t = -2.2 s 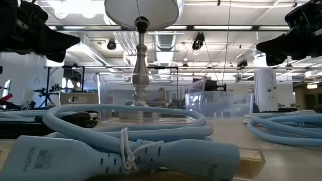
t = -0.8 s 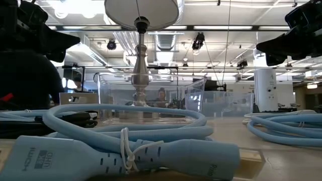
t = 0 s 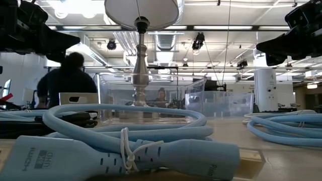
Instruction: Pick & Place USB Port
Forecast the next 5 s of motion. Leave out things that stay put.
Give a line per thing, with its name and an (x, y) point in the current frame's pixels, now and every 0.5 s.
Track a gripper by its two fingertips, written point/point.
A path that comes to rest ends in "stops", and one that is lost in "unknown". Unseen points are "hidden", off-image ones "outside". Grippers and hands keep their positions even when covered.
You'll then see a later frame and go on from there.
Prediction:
robot's left gripper: (78, 44)/(78, 44) (78, 44)/(78, 44) (78, 44)/(78, 44) (78, 44)/(78, 44) (78, 44)/(78, 44) (78, 44)/(78, 44) (78, 44)/(78, 44) (78, 44)/(78, 44) (77, 43)/(77, 43) (76, 21)/(76, 21) (81, 27)/(75, 22)
robot's right gripper: (257, 48)/(257, 48) (257, 48)/(257, 48) (257, 48)/(257, 48) (257, 48)/(257, 48) (257, 47)/(257, 47) (257, 48)/(257, 48) (257, 48)/(257, 48) (257, 48)/(257, 48) (258, 22)/(258, 22) (251, 18)/(251, 18) (255, 9)/(255, 9)

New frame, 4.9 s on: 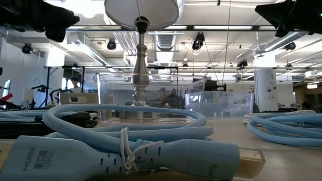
robot's left gripper: (81, 26)/(76, 21) (73, 56)/(71, 49) (56, 101)/(57, 100) (50, 118)/(51, 119) (47, 102)/(48, 102) (71, 68)/(72, 69) (76, 80)/(78, 81) (79, 93)/(82, 96) (80, 90)/(83, 95) (80, 82)/(83, 82) (78, 56)/(79, 53)
robot's right gripper: (255, 9)/(255, 9) (249, 5)/(248, 8) outside/(231, 3) outside outside/(219, 0) outside/(219, 0) outside outside outside outside/(217, 2) (206, 1)/(208, 8)

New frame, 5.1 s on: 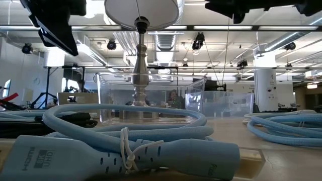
bundled black cable: (44, 126) (44, 126) (46, 126) (50, 126) (53, 126) (47, 127) (44, 127) (47, 127) (49, 127) (62, 92) (75, 49)
robot's left gripper: (77, 52)/(77, 48) (81, 64)/(81, 59) (56, 88)/(58, 79) (50, 138)/(52, 135) (49, 136)/(49, 136) (41, 132)/(42, 126) (26, 121)/(26, 101) (38, 137)/(41, 126) (58, 138)/(64, 131) (78, 93)/(78, 92) (83, 43)/(83, 43)
robot's right gripper: outside/(204, 6) outside/(188, 4) outside/(188, 3) outside/(188, 2) outside/(189, 3) outside stops

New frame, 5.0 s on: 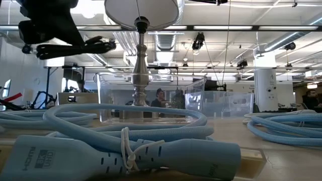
bundled black cable: (75, 49) (77, 61) (77, 78) (78, 92) hidden hidden hidden hidden hidden hidden hidden
robot's left gripper: (83, 43)/(83, 43) (80, 53)/(81, 53) (84, 77)/(84, 77) (79, 85)/(80, 85) (82, 86)/(87, 86) (94, 69)/(97, 68) (102, 45)/(104, 42) (104, 47)/(106, 43) (107, 43)/(108, 40) (109, 39)/(110, 36) (109, 40)/(110, 37)
robot's right gripper: outside outside outside (187, 6)/(190, 11) (198, 22)/(199, 28) (202, 27)/(203, 36) (282, 42)/(288, 60) outside outside outside outside

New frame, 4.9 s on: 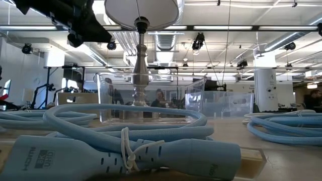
loosely looped black cable: hidden (314, 103) (299, 47) (237, 42) (173, 39) (164, 39) (162, 40) (157, 50) (149, 49) (125, 42) (89, 48)
coiled light blue cable: (290, 129) (277, 128) (267, 127) stops
robot's left gripper: (109, 40)/(110, 36) (109, 41)/(111, 38) (112, 39)/(113, 36) (127, 37)/(126, 32) (135, 41)/(133, 36) (148, 48)/(148, 43) (152, 44)/(151, 40) (152, 45)/(152, 44) (144, 45)/(144, 44) (112, 33)/(112, 33) (83, 48)/(83, 48)
robot's right gripper: outside outside outside (230, 42)/(230, 42) (176, 48)/(176, 48) (165, 43)/(165, 43) (163, 43)/(163, 43) (158, 50)/(161, 51) (160, 26)/(166, 29) (165, 16)/(170, 19) (165, 17)/(170, 20)

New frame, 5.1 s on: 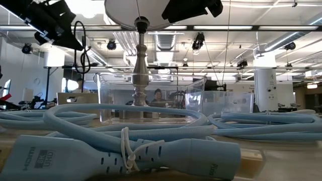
loosely looped black cable: (82, 49) (85, 73) (90, 80) (95, 87) hidden hidden hidden hidden hidden hidden hidden
coiled light blue cable: (267, 127) (267, 127) (267, 127) (267, 127) (267, 127) (267, 127) (267, 127) (264, 126) (252, 101) (229, 43) (168, 33)
light blue HDMI cable with white tie: (126, 144) (126, 144) (126, 144) (126, 144) (126, 144) (126, 144) (126, 144) (126, 144) (115, 141) (88, 133) (78, 143)
robot's left gripper: (82, 49)/(82, 48) (85, 70)/(85, 70) (85, 91)/(86, 91) (88, 96)/(91, 97) (87, 77)/(93, 78) (89, 61)/(93, 58) (86, 66)/(90, 64) (88, 64)/(92, 61) stops
robot's right gripper: (165, 17)/(170, 21) (165, 17)/(170, 20) (165, 18)/(170, 21) (163, 25)/(169, 27) (163, 25)/(168, 28) (187, 49)/(191, 53) (253, 101)/(258, 103) (268, 122)/(273, 122) (255, 125)/(257, 125) (218, 71)/(218, 73) (176, 24)/(177, 23)

